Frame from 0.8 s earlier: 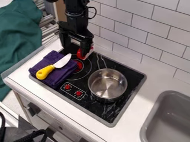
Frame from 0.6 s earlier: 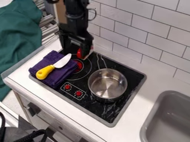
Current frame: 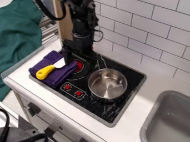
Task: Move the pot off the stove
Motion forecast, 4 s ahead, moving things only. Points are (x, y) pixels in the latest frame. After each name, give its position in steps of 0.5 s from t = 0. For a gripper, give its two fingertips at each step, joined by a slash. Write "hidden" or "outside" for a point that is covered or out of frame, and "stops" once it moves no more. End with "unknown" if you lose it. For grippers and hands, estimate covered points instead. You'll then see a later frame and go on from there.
silver metal pot: (107, 84) (107, 84) (107, 84) (110, 82) (122, 71) (132, 63) (132, 66) (131, 69) (131, 71)
black robot gripper: (67, 65)/(89, 74) (79, 71)/(98, 81) (82, 76)/(97, 84) (88, 79)/(99, 83) (102, 68)/(109, 71) (112, 59)/(117, 61) (107, 60)/(118, 63) (102, 60)/(120, 65) (99, 61)/(121, 66)

